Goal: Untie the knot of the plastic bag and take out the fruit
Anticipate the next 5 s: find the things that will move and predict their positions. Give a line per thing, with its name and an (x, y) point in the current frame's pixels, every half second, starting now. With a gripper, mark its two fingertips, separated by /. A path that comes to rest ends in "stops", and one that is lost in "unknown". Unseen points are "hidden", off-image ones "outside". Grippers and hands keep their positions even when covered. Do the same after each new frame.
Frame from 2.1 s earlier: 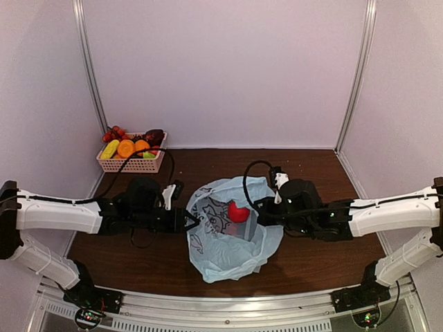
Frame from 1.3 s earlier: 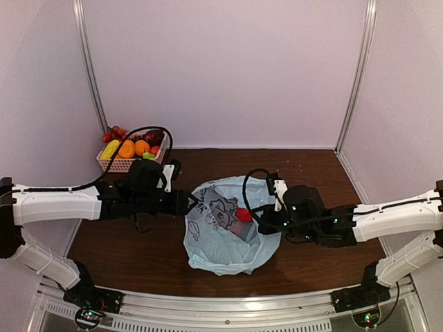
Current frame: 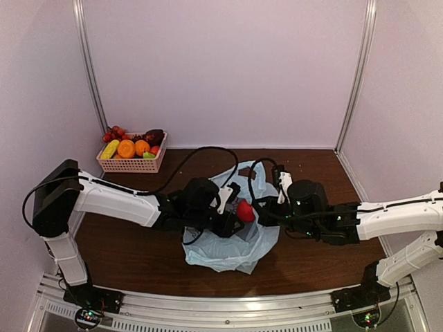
red apple: (246, 211) (245, 210) hidden hidden (248, 206) (251, 206) (250, 208) (251, 208) (253, 206) hidden (254, 206)
robot's left gripper: (234, 221)/(243, 226) (237, 209)/(252, 216) (238, 201)/(255, 208) (244, 202)/(254, 206) (238, 200)/(246, 204) (224, 202)/(230, 207) (237, 210)/(245, 214) (240, 209)/(255, 216) (243, 199)/(263, 208) (251, 199)/(262, 204) (250, 202)/(256, 206)
robot's right gripper: (253, 204)/(253, 204) (249, 203)/(249, 203) (246, 204)/(246, 204) (246, 204)/(246, 204) (254, 196)/(254, 196) (257, 197)/(257, 197) (270, 212)/(270, 212) (266, 203)/(266, 203) stops

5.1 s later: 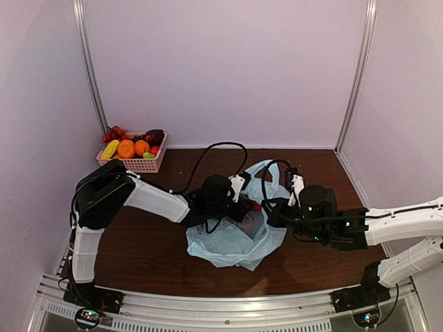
light blue plastic bag: (240, 220) (237, 219) (235, 223) (231, 226) (226, 232) (222, 237) (220, 238) (220, 241) (225, 233) (234, 214) (233, 211)
red apple: (254, 206) (242, 205) hidden hidden hidden (236, 231) (235, 232) hidden (237, 235) hidden (246, 214)
robot's left gripper: (247, 202)/(253, 205) (240, 199)/(248, 203) (232, 205)/(242, 209) (224, 206)/(234, 209) (223, 208)/(234, 211) (215, 216)/(231, 224) (194, 215)/(212, 221) (165, 236)/(187, 237) (184, 248)/(189, 247) (190, 232)/(190, 232) (196, 223)/(196, 223)
robot's right gripper: (263, 203)/(263, 203) (262, 197)/(288, 196) (243, 170)/(267, 161) (228, 183)/(240, 179) (235, 203)/(235, 203) (234, 189)/(248, 190) (228, 195)/(247, 176) (221, 228)/(234, 200) (235, 206)/(236, 204) (262, 160)/(270, 156) (225, 172)/(248, 157)

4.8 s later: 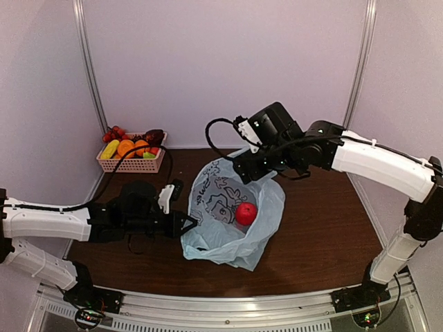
red apple: (246, 214) (245, 214) (245, 213) (244, 211) hidden (235, 194) (235, 183) (231, 179) (229, 181) (225, 185) (220, 188)
robot's left gripper: (196, 223)/(196, 223) (195, 223)/(195, 223) (195, 223)/(195, 223) (195, 225)/(195, 225) (196, 229)/(196, 229) (198, 230)/(198, 230) (176, 202)/(197, 208) (200, 169)/(217, 197) (215, 172)/(231, 204) (220, 171)/(235, 199) (220, 175)/(233, 197)
robot's right gripper: (235, 169)/(259, 155) (212, 203)/(228, 191) (229, 201)/(252, 193) (235, 210)/(257, 204) (237, 212)/(254, 209) (221, 189)/(237, 186) (220, 176)/(230, 174) (217, 170)/(225, 169) (215, 172)/(220, 172) (208, 179)/(213, 179) (207, 178)/(213, 178)

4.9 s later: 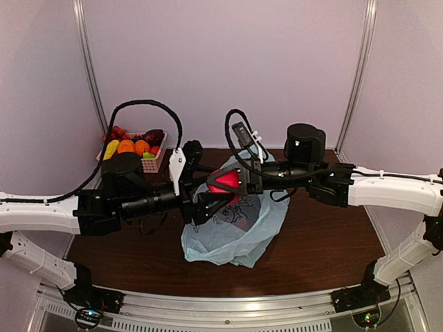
red apple: (224, 187) (209, 190) (163, 157) (138, 134) (134, 130) (132, 131) (136, 131) stops
robot's left gripper: (220, 174)/(233, 197) (203, 178)/(218, 196) (152, 154)/(169, 158) (129, 134)/(144, 132) (128, 128)/(141, 126) (128, 131)/(140, 130) (125, 131)/(141, 129) (126, 130)/(142, 128) (116, 111)/(133, 107) (148, 154)/(163, 151) (164, 209)/(176, 204)
robot's right gripper: (208, 179)/(213, 179) (222, 151)/(234, 154) (243, 152)/(265, 152) (249, 157)/(271, 157) (243, 163)/(266, 162) (234, 165)/(258, 164) (225, 169)/(249, 166) (225, 169)/(249, 166) (241, 159)/(266, 157) (246, 181)/(269, 172) (212, 203)/(234, 191)

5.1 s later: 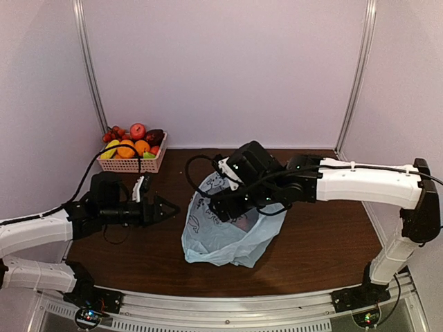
light blue plastic bag: (235, 213) (237, 217) (237, 219) (236, 222) (236, 224) (236, 225) (238, 227) (239, 238) (239, 241) stops
robot's left gripper: (167, 215)/(180, 210) (192, 237)/(205, 232) (203, 243)/(204, 243) (202, 251)/(202, 251) stops
robot's right gripper: (211, 208)/(233, 196) (228, 255)/(246, 244) (226, 255)/(247, 243) (221, 227)/(246, 217) (221, 240)/(239, 229) (223, 245)/(239, 233) (228, 242)/(228, 242) (215, 263)/(215, 263) (222, 263)/(225, 260) (209, 245)/(227, 231) (231, 244)/(249, 234)

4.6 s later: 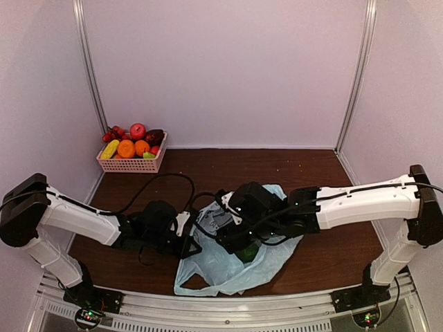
green avocado: (246, 251) hidden hidden hidden (238, 219) (229, 207) (219, 197) (216, 196) (212, 195) (178, 177) (129, 149)
robot's left gripper: (201, 250)/(201, 250) (201, 249)/(201, 249) (201, 249)/(201, 249) (201, 249)/(201, 249) (190, 234)/(207, 239) (175, 179)/(194, 185) (199, 177)/(209, 181) (205, 180)/(210, 181) (206, 185)/(209, 186) (166, 160)/(172, 159) (118, 139)/(126, 137)
robot's right gripper: (217, 240)/(236, 228) (235, 247)/(252, 237) (235, 252)/(254, 240) (237, 250)/(253, 241) (235, 234)/(250, 227) (226, 204)/(241, 199) (212, 191)/(223, 186) (210, 190)/(219, 185) (210, 193)/(227, 185) (255, 161)/(277, 159) (274, 160)/(298, 160)

